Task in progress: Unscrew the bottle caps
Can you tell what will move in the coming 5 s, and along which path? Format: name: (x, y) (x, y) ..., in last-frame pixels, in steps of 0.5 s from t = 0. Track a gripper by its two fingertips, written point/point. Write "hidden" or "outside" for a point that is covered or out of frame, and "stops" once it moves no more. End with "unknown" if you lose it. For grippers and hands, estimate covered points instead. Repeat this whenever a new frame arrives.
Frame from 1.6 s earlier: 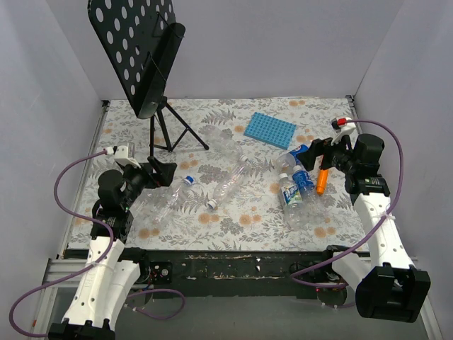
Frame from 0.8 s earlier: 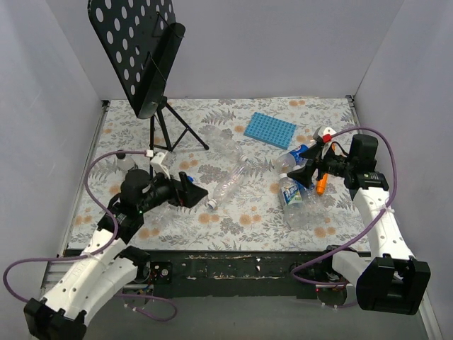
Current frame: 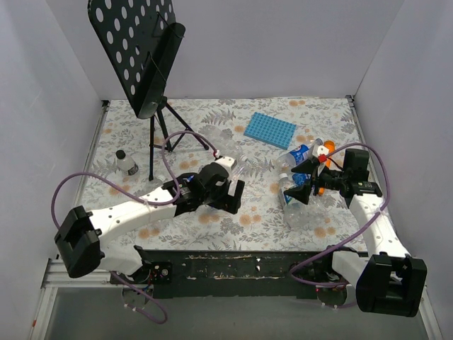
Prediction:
clear plastic bottle: (229, 184) (229, 184) (229, 184) (235, 185) (250, 186) (248, 196) (250, 197) (251, 200) (251, 205) (256, 205) (261, 200)
white and blue bottle cap: hidden hidden hidden (212, 205) hidden (227, 211) (231, 212) (231, 215) (230, 218) (233, 212) (238, 200)
robot's left gripper: (216, 195)/(240, 204) (218, 183)/(240, 195) (216, 181)/(235, 192) (225, 187)/(232, 191) (236, 195)/(243, 201) (248, 201)/(255, 205) (253, 202)/(260, 204) (254, 207)/(260, 207) (252, 204)/(263, 206) (245, 188)/(261, 195) (227, 183)/(242, 193)
robot's right gripper: (284, 190)/(291, 170) (284, 192)/(291, 171) (284, 192)/(291, 170) (284, 192)/(291, 171) (278, 200)/(274, 174) (267, 206)/(257, 182) (266, 201)/(258, 180) (266, 205)/(258, 185) (265, 207)/(257, 189) (267, 209)/(261, 191) (270, 210)/(268, 194)

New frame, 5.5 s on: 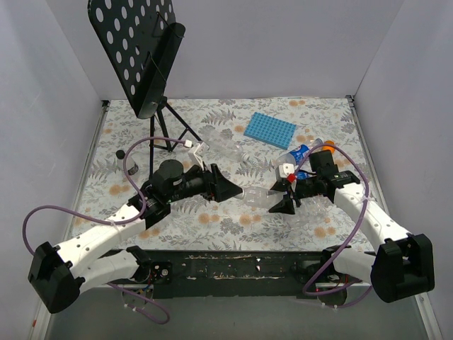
clear plastic bottle: (263, 198) (263, 197) (263, 197) (263, 198) (262, 198) (261, 199) (261, 203) (261, 206) stops
white and blue bottle cap: (240, 193) (240, 193) hidden hidden (238, 194) (238, 196) (239, 201) (239, 205) stops
robot's left gripper: (232, 186)/(242, 189) (237, 191)/(243, 193) (238, 191)/(242, 192) (236, 195)/(241, 191) (236, 194)/(240, 189) (223, 196)/(237, 184) (205, 198)/(222, 208) (217, 194)/(226, 220) (224, 195)/(231, 222) (232, 195)/(237, 216) (236, 203)/(238, 215)
robot's right gripper: (268, 210)/(266, 194) (268, 209)/(267, 193) (268, 210)/(267, 194) (269, 210)/(268, 194) (268, 209)/(268, 193) (269, 210)/(269, 194) (270, 216)/(269, 200) (271, 218)/(268, 202) stops

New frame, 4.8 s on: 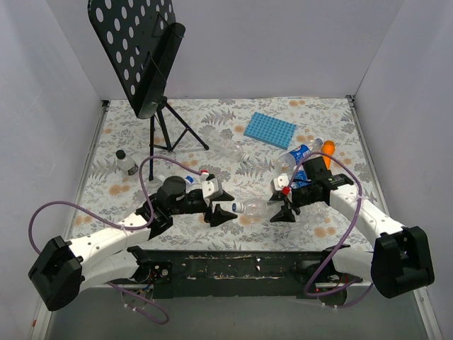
robot's left gripper: (234, 200)/(238, 215) (237, 204)/(239, 213) (237, 205)/(240, 211) (233, 202)/(237, 202) (235, 202)/(238, 200) (227, 198)/(238, 190) (214, 190)/(230, 185) (206, 185)/(224, 199) (224, 193)/(233, 215) (231, 196)/(238, 215) (237, 204)/(239, 211)

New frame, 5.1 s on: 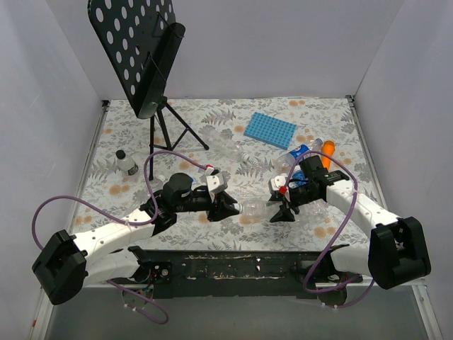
robot's left gripper: (237, 204)/(239, 211) (232, 203)/(236, 204) (229, 202)/(236, 201) (213, 190)/(231, 194) (211, 188)/(224, 214) (224, 195)/(229, 224) (234, 201)/(237, 218) (235, 208)/(237, 215) (232, 209)/(237, 208) (233, 208)/(237, 207) (232, 207)/(239, 205)

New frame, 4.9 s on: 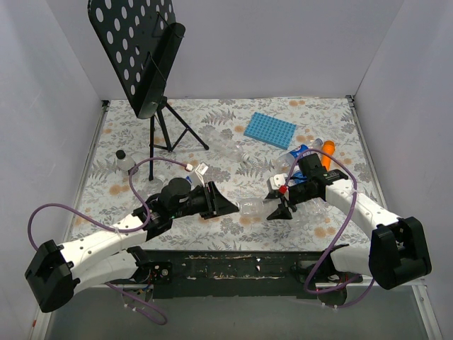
robot's left gripper: (233, 208)/(237, 207) (225, 204)/(239, 206) (223, 194)/(232, 220) (232, 197)/(237, 218) (235, 206)/(237, 213) (232, 205)/(236, 210) (234, 209)/(239, 205) (234, 208)/(239, 204) (224, 209)/(239, 200) (212, 198)/(229, 211) (223, 198)/(230, 224)

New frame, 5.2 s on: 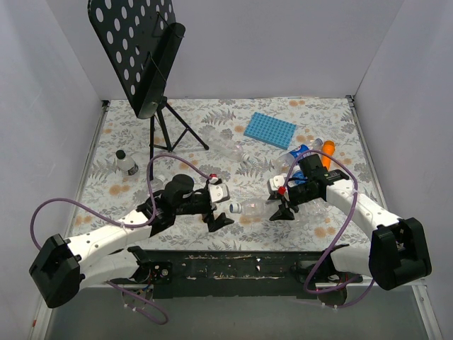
clear plastic bottle: (258, 208) (258, 208) (258, 208) (259, 205) (260, 203) (281, 169) (298, 149) (304, 145) (304, 144) (302, 145) (299, 147)
white and blue bottle cap: (234, 208) (235, 208) (236, 207) hidden hidden hidden hidden hidden hidden hidden (239, 137)
robot's left gripper: (228, 195)/(234, 221) (236, 203)/(237, 211) (232, 205)/(236, 208) (233, 206)/(237, 202) (218, 197)/(223, 196) (235, 192)/(241, 194) (264, 155)/(270, 158) (256, 133)/(262, 135) (236, 131)/(242, 132) (232, 131)/(243, 135) (242, 130)/(258, 132)
robot's right gripper: (269, 219)/(265, 203) (269, 219)/(266, 203) (266, 219)/(262, 203) (268, 217)/(265, 202) (269, 218)/(265, 203) (288, 184)/(293, 171) (301, 168)/(311, 160) (302, 166)/(313, 159) (301, 167)/(312, 160) (301, 167)/(311, 160) (297, 170)/(306, 161)

